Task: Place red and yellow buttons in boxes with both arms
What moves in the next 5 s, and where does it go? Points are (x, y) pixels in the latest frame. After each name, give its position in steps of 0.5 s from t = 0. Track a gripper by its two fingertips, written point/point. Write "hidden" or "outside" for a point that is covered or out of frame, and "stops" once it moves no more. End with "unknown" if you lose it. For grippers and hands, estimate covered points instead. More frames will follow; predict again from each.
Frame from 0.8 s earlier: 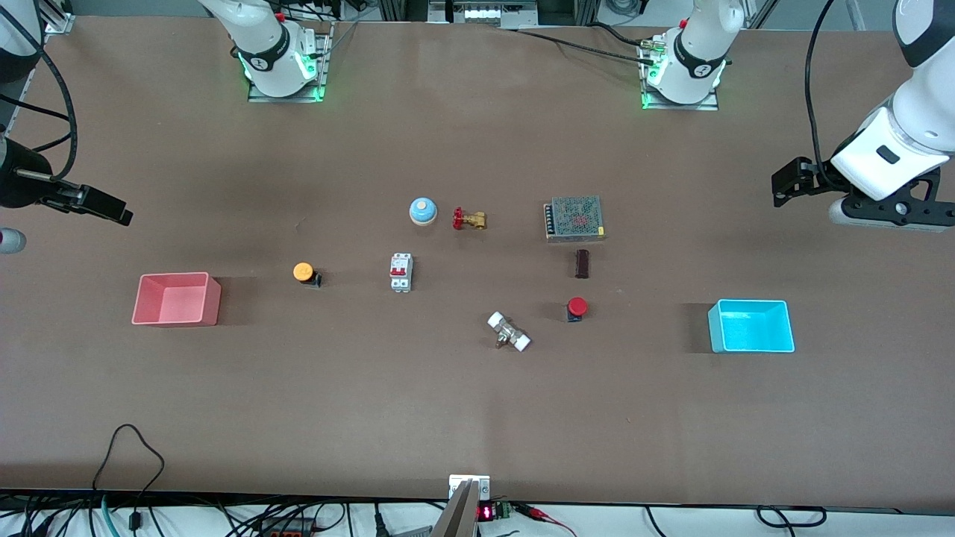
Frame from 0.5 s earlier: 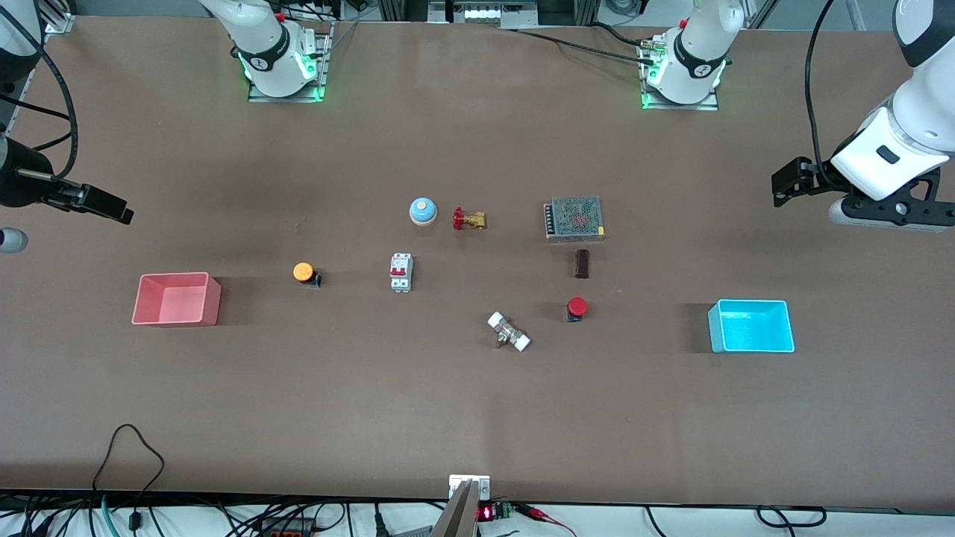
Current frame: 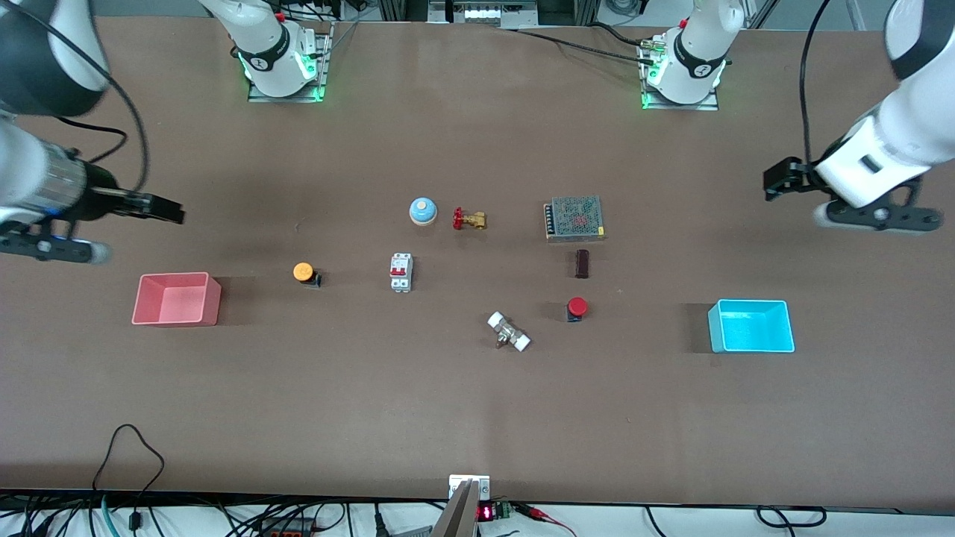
robot's left gripper: (768, 196)/(827, 201) (681, 251)/(728, 253) (579, 294)/(622, 294) (548, 317)/(588, 314) (549, 316)/(585, 313) (561, 317)/(576, 315) (636, 314)/(653, 312) (757, 312)/(776, 312) (744, 330)/(761, 331) (739, 329)/(755, 329) (734, 329)/(771, 330)
robot's right gripper: (126, 211)/(178, 218) (197, 249)/(242, 252) (250, 262)/(292, 266) (268, 272)/(308, 276) (279, 276)/(320, 276) (289, 280)/(328, 278) (294, 280)/(324, 278) (301, 280)/(319, 279) (276, 284)/(295, 283) (176, 284)/(198, 284) (142, 291)/(163, 290)

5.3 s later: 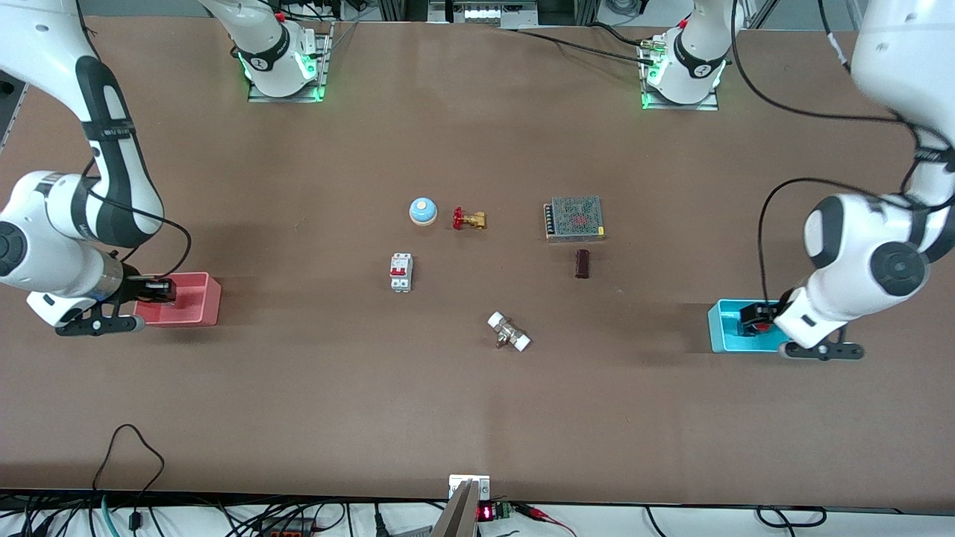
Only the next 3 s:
robot's left gripper: (746, 322)/(790, 323) (764, 285)/(818, 289) (796, 272)/(858, 275) (794, 239)/(854, 240) (786, 212)/(845, 213) stops
robot's right gripper: (150, 299)/(170, 298) (165, 303)/(184, 301) (170, 303)/(190, 301) (155, 304)/(197, 300) (121, 293)/(168, 289) (93, 247)/(148, 245) (88, 204)/(149, 204)

